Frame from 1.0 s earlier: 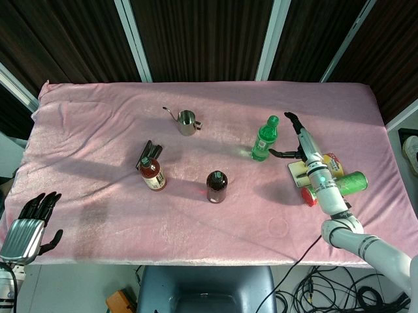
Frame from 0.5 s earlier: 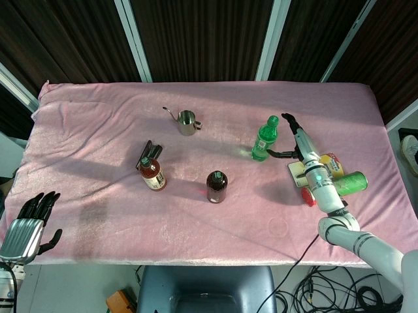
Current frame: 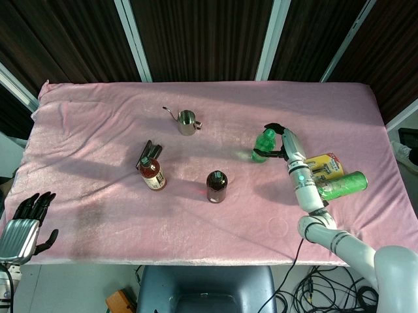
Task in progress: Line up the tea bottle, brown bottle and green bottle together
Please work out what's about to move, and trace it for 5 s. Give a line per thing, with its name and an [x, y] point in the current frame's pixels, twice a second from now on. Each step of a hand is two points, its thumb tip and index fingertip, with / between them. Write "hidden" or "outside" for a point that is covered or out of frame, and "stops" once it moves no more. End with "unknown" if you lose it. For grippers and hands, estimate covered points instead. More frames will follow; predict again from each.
green plastic bottle: [264, 145] [259, 155] [253, 176] [241, 183] stops
tea bottle with cream label: [152, 175] [152, 175] [152, 175] [152, 175] [152, 175] [152, 175] [152, 175] [152, 175] [153, 175] [156, 177] [162, 183]
left robot hand: [57, 230]/[56, 194] [59, 230]/[57, 194] [60, 231]/[60, 195] [59, 232]/[58, 196] [60, 232]/[59, 196] [61, 231]/[60, 195] [78, 217]/[75, 180] [115, 191]/[109, 154] [147, 185]/[143, 152] [158, 184]/[157, 160] [163, 190]/[165, 166]
right robot hand: [253, 149]/[265, 127] [249, 153]/[256, 139] [241, 178]/[247, 162] [229, 186]/[234, 169] [230, 186]/[234, 168] [233, 188]/[235, 151] [267, 204]/[267, 160] [322, 224]/[326, 180] [330, 227]/[335, 184] [334, 227]/[339, 184] [334, 229]/[339, 186]

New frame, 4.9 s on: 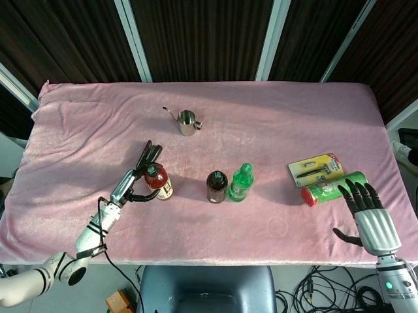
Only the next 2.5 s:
tea bottle with cream label: [159, 183] [177, 185] [190, 186] stops
left robot hand: [159, 190]/[161, 166] [179, 192]/[181, 168] [192, 193]/[195, 170] [193, 194]/[195, 166] [180, 194]/[179, 159] [161, 194]/[160, 158]
right robot hand: [333, 229]/[338, 186] [336, 231]/[340, 188] [340, 232]/[344, 189] [343, 231]/[349, 188] [345, 231]/[352, 188] [347, 231]/[356, 187]

